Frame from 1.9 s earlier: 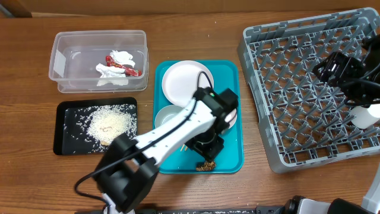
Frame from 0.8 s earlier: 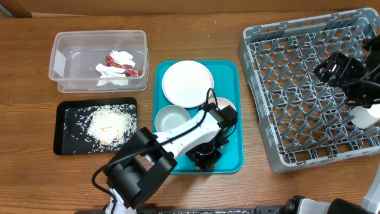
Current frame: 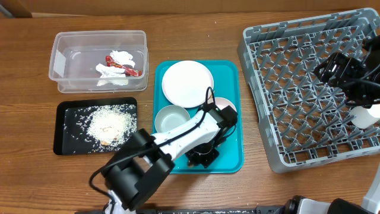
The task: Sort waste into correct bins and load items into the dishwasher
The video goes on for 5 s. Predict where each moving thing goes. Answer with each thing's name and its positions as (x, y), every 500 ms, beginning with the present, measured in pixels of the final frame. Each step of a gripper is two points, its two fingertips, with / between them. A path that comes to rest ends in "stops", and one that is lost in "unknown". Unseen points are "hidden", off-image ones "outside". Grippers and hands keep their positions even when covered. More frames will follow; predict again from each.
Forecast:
brown food scrap: (197, 162) (147, 139) (107, 120) hidden (86, 137) (86, 137) (86, 137) hidden hidden (86, 137) (86, 137)
robot's left gripper: (194, 166)/(194, 166) (172, 126)/(172, 126) (104, 117)/(104, 117) (87, 132)/(88, 131) (90, 141)/(95, 137) (96, 101)/(104, 96) (159, 107)/(170, 107) (121, 111)/(134, 106) (74, 128)/(101, 107) stops
robot's right gripper: (315, 71)/(343, 88) (315, 71)/(343, 88) (316, 71)/(345, 88) (316, 72)/(345, 89) (316, 72)/(345, 89) (316, 72)/(345, 89) (314, 72)/(343, 89) (259, 77)/(289, 81) (225, 101)/(251, 103) (227, 116)/(243, 119) (231, 118)/(238, 119)

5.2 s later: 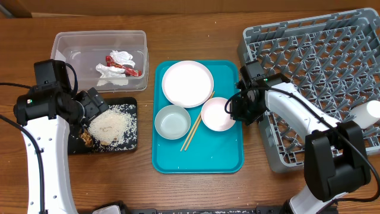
small pink bowl: (218, 114) (217, 114) (234, 98) (266, 68) (299, 38) hidden hidden (372, 76) hidden hidden (351, 82)
robot's right gripper: (232, 118)/(237, 119) (230, 120)/(235, 120) (235, 119)/(235, 119) (247, 100)/(247, 100) (324, 46)/(325, 46) outside outside (371, 89)/(371, 90) (353, 84)/(370, 92) (280, 62)/(302, 71) (204, 102)/(225, 101)

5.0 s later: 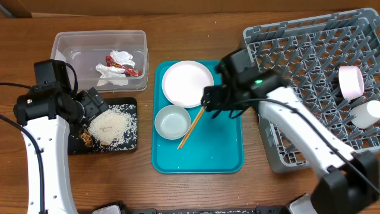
pale grey bowl: (172, 122) (172, 122) (176, 123) (185, 118) (226, 83) (290, 31) hidden (361, 43) (338, 44) hidden (322, 55)
wooden chopstick: (195, 121) (195, 121) (197, 121) (202, 123) (212, 126) (219, 128) (225, 130) stops
wooden chopstick: (198, 120) (198, 120) (199, 119) (207, 123) (222, 127) (234, 130) stops
robot's right gripper: (202, 104)/(223, 103) (185, 123)/(203, 120) (192, 125)/(199, 125) (200, 127)/(200, 127) (236, 78)/(236, 78) (344, 29)/(344, 29) outside (366, 48)/(366, 48) (339, 55)/(346, 55) (322, 47)/(344, 48) (262, 85)/(281, 87)

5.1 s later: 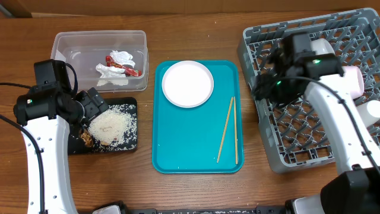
wooden chopstick: (224, 130) (224, 130) (224, 130) (225, 130) (227, 131) (227, 126) (249, 100) (273, 87) (278, 96) hidden hidden
robot's right gripper: (254, 93)/(272, 95) (227, 126)/(243, 126) (222, 137)/(235, 137) (219, 140)/(232, 140) (226, 143)/(229, 143) (227, 143)/(228, 143) (245, 104)/(245, 104) (284, 98)/(284, 98) (281, 114)/(281, 114) (277, 115)/(285, 114) (274, 102)/(286, 101)

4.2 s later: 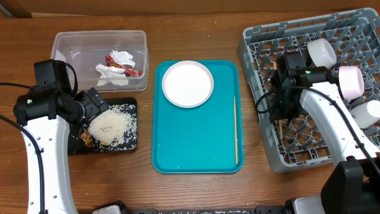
wooden chopstick: (236, 130) (236, 130) (236, 130) (236, 130) (236, 130) (235, 131) (234, 129) (256, 101) (270, 93) hidden hidden
robot's right gripper: (279, 114)/(282, 114) (276, 115)/(285, 114) (262, 88)/(274, 88) (228, 119)/(240, 117) (228, 128)/(240, 127) (228, 134)/(238, 133) (235, 136)/(235, 136) (255, 89)/(255, 89) (280, 96)/(280, 96) (269, 105)/(277, 102) (251, 67)/(262, 65)

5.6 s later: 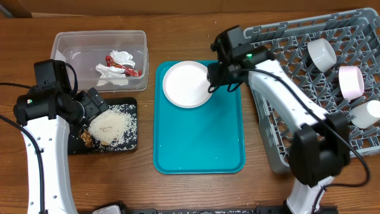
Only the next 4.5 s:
pale pink plate: (188, 84) (188, 84) (194, 95) (209, 95) (258, 53) (287, 39) (286, 59) stops
robot's right gripper: (209, 78)/(221, 76) (210, 90)/(222, 90) (222, 100)/(222, 100) (227, 100)/(227, 100) (293, 39)/(293, 39) (333, 44)/(333, 44) (314, 65)/(314, 65) (289, 53)/(324, 61) (269, 80)/(303, 87) (260, 82)/(290, 89)

